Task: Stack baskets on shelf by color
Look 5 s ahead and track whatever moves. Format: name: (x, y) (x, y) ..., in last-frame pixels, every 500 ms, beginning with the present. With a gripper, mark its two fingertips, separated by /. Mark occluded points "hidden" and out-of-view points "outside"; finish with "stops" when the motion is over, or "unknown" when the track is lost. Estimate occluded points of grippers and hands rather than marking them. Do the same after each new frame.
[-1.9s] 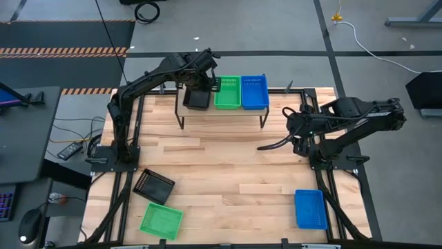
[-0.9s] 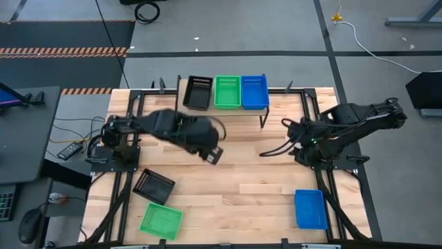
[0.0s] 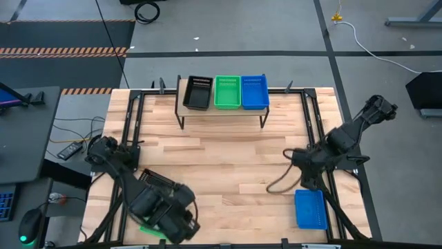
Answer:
blue plastic basket: (311, 209) (311, 209) (311, 209) (310, 208) (300, 200) (288, 182) (273, 155) (265, 122) (262, 100) (258, 87) (258, 78)
robot's left gripper: (186, 212)/(190, 217) (184, 231)/(189, 234) (192, 230)/(197, 232) (198, 224)/(203, 226) (206, 218)/(212, 220) (213, 204)/(219, 207) (224, 185)/(228, 189) (227, 162)/(232, 166) (241, 164)/(246, 169) (249, 176)/(254, 181) (255, 178)/(259, 183)
robot's right gripper: (303, 182)/(306, 172) (314, 214)/(312, 201) (314, 241)/(311, 224) (312, 232)/(309, 218) (304, 222)/(304, 221) (293, 201)/(293, 201) (280, 179)/(280, 179) (262, 136)/(262, 136) (258, 121)/(258, 121) (253, 111)/(253, 111) (255, 101)/(255, 100)

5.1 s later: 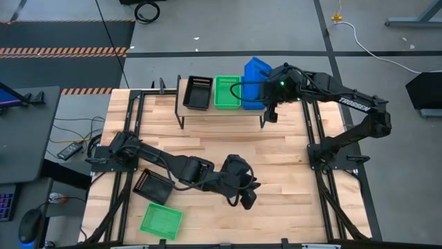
blue plastic basket: (258, 77) (256, 84) (256, 86) (255, 89) stops
robot's left gripper: (257, 178)/(261, 183) (273, 157)/(276, 161) (273, 157)/(276, 161) (273, 159)/(277, 163) (273, 162)/(276, 165) (256, 162)/(261, 166) (214, 166)/(218, 170) (195, 175)/(201, 178) (174, 186)/(184, 192) (170, 190)/(182, 194) (167, 187)/(178, 192)
robot's right gripper: (255, 99)/(255, 99) (257, 101)/(257, 101) (260, 103)/(260, 102) (258, 102)/(258, 100) (258, 105)/(258, 100) (259, 99)/(260, 91) (259, 121)/(261, 114) (259, 136)/(260, 128) (259, 136)/(259, 127) stops

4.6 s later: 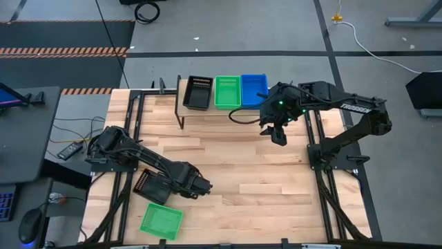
black plastic basket: (154, 186) (156, 186) (158, 184) (164, 167) (175, 141) (187, 115) (196, 93) (198, 91) stops
robot's left gripper: (168, 190)/(180, 194) (168, 188)/(179, 193) (175, 190)/(175, 190) (180, 173)/(180, 174) (196, 138)/(196, 139) (201, 107)/(201, 107) (197, 95)/(197, 95) (202, 98)/(202, 99) stops
robot's right gripper: (261, 135)/(260, 126) (262, 133)/(262, 125) (267, 135)/(267, 127) (271, 130)/(272, 121) (271, 121)/(272, 113) (270, 113)/(272, 105) (270, 109)/(274, 102) stops

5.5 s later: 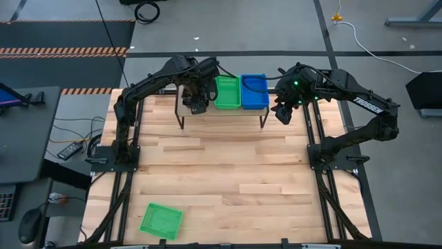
robot's left gripper: (200, 96)/(201, 102) (200, 99)/(203, 104) (204, 97)/(206, 103) (199, 103)/(200, 109) (196, 105)/(198, 111) (198, 106)/(199, 112) (201, 105)/(201, 110) (197, 104)/(197, 111) (192, 97)/(192, 107) (190, 105)/(190, 111) (189, 108)/(189, 110)

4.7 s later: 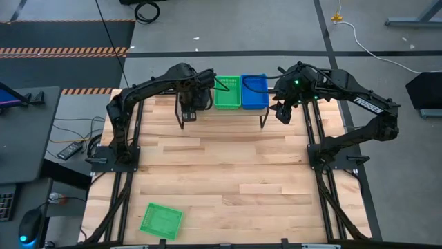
robot's left gripper: (189, 107)/(190, 111) (189, 108)/(189, 109) (187, 108)/(188, 109) (187, 105)/(187, 109) (204, 101)/(205, 107) (228, 104)/(229, 112) (224, 101)/(224, 109) (220, 103)/(220, 106) (218, 104)/(218, 106) (214, 107)/(214, 109) (214, 101)/(215, 106)

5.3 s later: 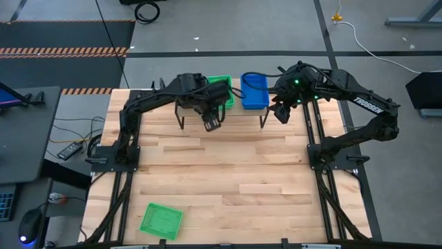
green plastic basket: (162, 221) (162, 221) (162, 221) (162, 221) (162, 221) (164, 219) (174, 206) (191, 174) (205, 139) (213, 112) (219, 91)
robot's left gripper: (210, 109)/(212, 115) (211, 147)/(216, 152) (193, 191)/(199, 196) (163, 225)/(170, 230) (167, 237)/(174, 240) (176, 230)/(184, 233) (191, 217)/(192, 217) (201, 184)/(202, 184) (214, 152)/(215, 152) (215, 123)/(216, 123) (225, 108)/(225, 109)
robot's right gripper: (268, 109)/(272, 102) (270, 113)/(272, 106) (271, 118)/(272, 110) (272, 120)/(274, 113) (271, 126)/(274, 119) (271, 130)/(274, 123) (272, 130)/(273, 122) (272, 130)/(273, 121) (272, 126)/(273, 117) (273, 120)/(276, 112) (273, 118)/(278, 112)

